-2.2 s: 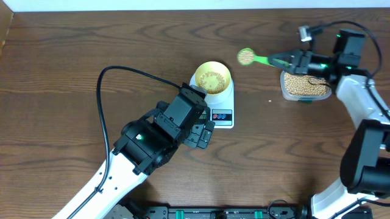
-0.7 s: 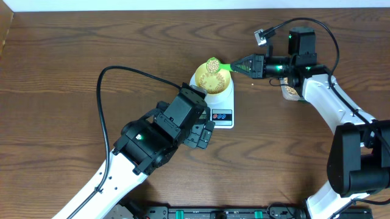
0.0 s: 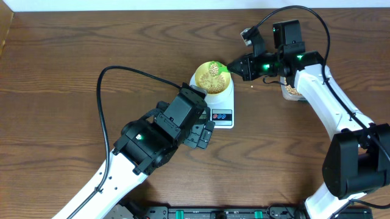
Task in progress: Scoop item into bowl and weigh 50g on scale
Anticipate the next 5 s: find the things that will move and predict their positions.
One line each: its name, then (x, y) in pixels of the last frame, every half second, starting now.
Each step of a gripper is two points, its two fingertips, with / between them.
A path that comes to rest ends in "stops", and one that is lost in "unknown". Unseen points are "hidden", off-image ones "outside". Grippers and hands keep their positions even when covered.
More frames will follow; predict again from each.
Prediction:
robot's right gripper: (230, 67)/(230, 67) (230, 72)/(230, 72) (225, 69)/(225, 69) (222, 69)/(222, 69) (222, 71)/(222, 71) (242, 53)/(242, 53) (312, 58)/(312, 58) (319, 73)/(319, 73) (318, 83)/(318, 83) (319, 80)/(319, 80) (314, 85)/(314, 85)

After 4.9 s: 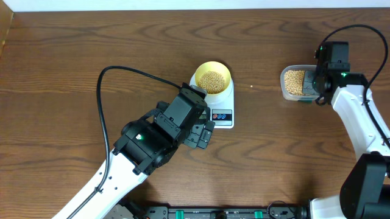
green plastic scoop: hidden hidden (305, 87) (304, 87) (308, 86) (311, 80) (314, 72) (297, 57) (269, 38) (246, 46) (228, 53)
robot's right gripper: (317, 84)/(317, 84) (308, 86)/(308, 86) (307, 87)/(307, 87) (306, 88)/(306, 88) (319, 87)/(319, 87) (322, 83)/(322, 83) (330, 76)/(330, 76) (320, 65)/(320, 65) (283, 42)/(283, 42) (255, 46)/(255, 46) (244, 55)/(244, 55)

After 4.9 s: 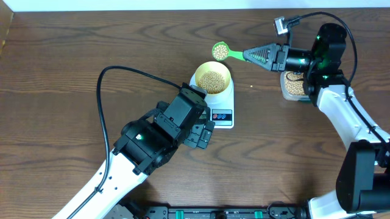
green plastic scoop: (227, 52) (222, 59) (222, 67) (221, 69) (221, 70) (220, 70) (220, 69) (220, 67) (218, 66) (219, 63) hidden
robot's right gripper: (245, 54)/(245, 54) (236, 61)/(236, 61) (234, 68)/(234, 68) (230, 76)/(230, 76) (230, 73)/(230, 73) (227, 73)/(227, 73) (223, 71)/(223, 71) (221, 70)/(221, 70) (222, 71)/(222, 71) (227, 60)/(227, 60) (280, 47)/(280, 47)

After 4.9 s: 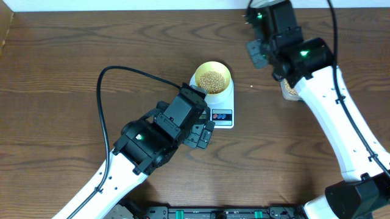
green plastic scoop: hidden hidden hidden hidden hidden hidden (299, 84) (303, 82) (309, 77) (308, 70) (299, 62)
robot's right gripper: (267, 43)/(267, 43) (313, 60)/(313, 60) (315, 77)/(315, 77) (313, 83)/(313, 83) (311, 84)/(311, 84) (299, 86)/(299, 86) (303, 83)/(303, 83) (310, 80)/(310, 80) (322, 79)/(322, 79) (324, 73)/(324, 73) (318, 66)/(318, 66)

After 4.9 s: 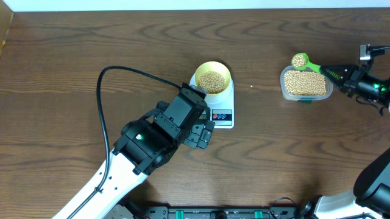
green plastic scoop: (306, 63) (271, 55) (246, 51) (235, 54) (229, 60) (224, 68) (223, 74) (223, 75) (223, 74) stops
robot's right gripper: (321, 67)/(321, 67) (286, 58)/(286, 58) (264, 49)/(264, 49) (247, 55)/(247, 55) (246, 61)/(246, 61) (237, 68)/(237, 68) (238, 73)/(238, 73) (236, 74)/(236, 74) (233, 73)/(233, 73) (230, 75)/(230, 75) (229, 75)/(229, 75)

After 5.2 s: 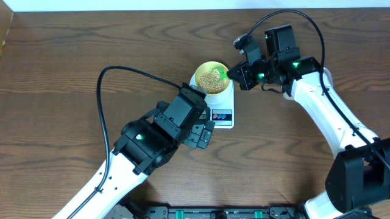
green plastic scoop: (220, 74) (220, 74) (220, 74) (223, 72) (233, 64) (258, 61) (288, 70) (302, 76) (309, 81) (313, 79) (321, 81)
robot's right gripper: (229, 74)/(229, 74) (229, 74)/(229, 74) (229, 74)/(229, 74) (229, 75)/(229, 75) (244, 63)/(244, 63) (268, 59)/(268, 59) (306, 72)/(306, 72) (315, 76)/(315, 76) (319, 81)/(319, 81) (315, 72)/(315, 72) (324, 76)/(324, 76)

